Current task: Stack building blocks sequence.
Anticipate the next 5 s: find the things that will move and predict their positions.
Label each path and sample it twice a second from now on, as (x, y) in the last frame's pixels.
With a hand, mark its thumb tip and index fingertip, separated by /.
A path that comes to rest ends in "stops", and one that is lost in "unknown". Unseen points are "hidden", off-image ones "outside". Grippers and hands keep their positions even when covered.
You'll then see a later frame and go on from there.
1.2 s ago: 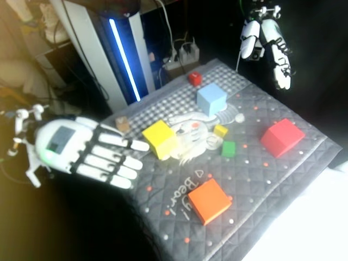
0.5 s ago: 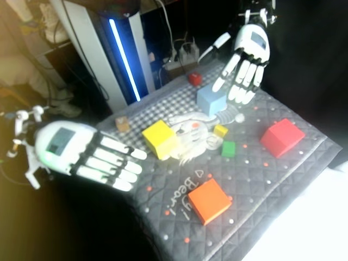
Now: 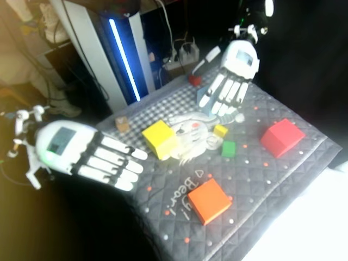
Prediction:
light blue cube: (212, 99) (217, 99) (245, 106) (288, 116) (296, 118) (296, 121) (297, 123) stops
left robot hand: (113, 144)/(147, 157) (113, 144)/(147, 157) (113, 144)/(147, 157) (113, 144)/(146, 158) (113, 144)/(147, 158) (113, 144)/(147, 158) (113, 144)/(147, 158) (120, 136)/(156, 146) (137, 120)/(176, 122) (145, 118)/(188, 117) (145, 129)/(189, 130)
right robot hand: (192, 74)/(201, 107) (204, 82)/(208, 108) (232, 93)/(241, 115) (269, 107)/(291, 127) (275, 109)/(300, 131) (272, 112)/(308, 138) (268, 114)/(316, 145) (250, 98)/(304, 120) (227, 73)/(278, 78) (227, 71)/(278, 73) (229, 73)/(280, 77)

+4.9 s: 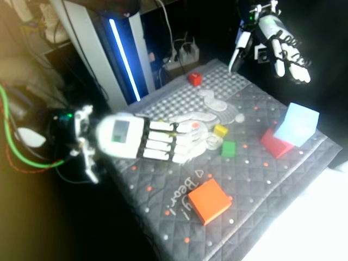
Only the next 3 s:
large yellow cube: (160, 139) (160, 139) (183, 158) (206, 177) (212, 184) (214, 187) (216, 192)
left robot hand: (145, 128)/(192, 128) (147, 134)/(179, 135) (169, 153)/(209, 163) (190, 171)/(238, 192) (196, 178)/(240, 199) (197, 180)/(251, 200) (201, 176)/(269, 183)
right robot hand: (229, 72)/(281, 76) (229, 75)/(278, 81) (229, 75)/(276, 82) (228, 75)/(274, 83) stops

